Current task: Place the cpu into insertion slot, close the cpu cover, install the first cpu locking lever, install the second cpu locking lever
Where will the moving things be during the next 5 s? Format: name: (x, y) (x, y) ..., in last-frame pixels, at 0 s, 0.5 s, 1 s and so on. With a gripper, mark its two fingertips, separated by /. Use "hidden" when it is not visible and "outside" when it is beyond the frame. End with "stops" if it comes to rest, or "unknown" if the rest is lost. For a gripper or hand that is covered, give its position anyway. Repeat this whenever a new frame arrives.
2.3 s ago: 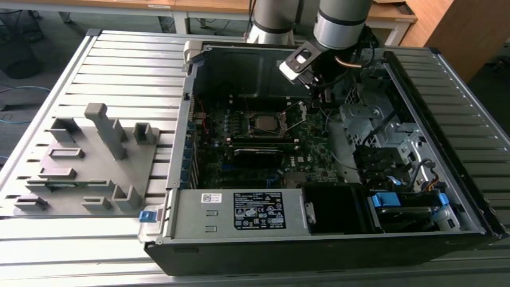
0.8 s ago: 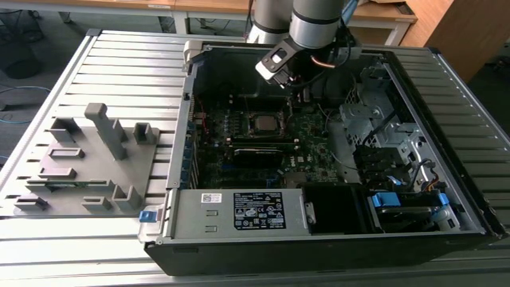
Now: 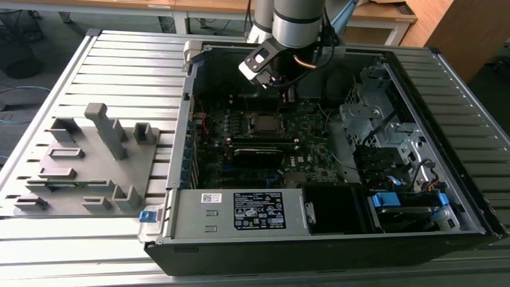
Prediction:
gripper: (286, 111)/(286, 111) (280, 111)/(280, 111) (279, 111)/(279, 111) (279, 111)/(279, 111) (279, 111)/(279, 111) (276, 112)/(276, 112) stops

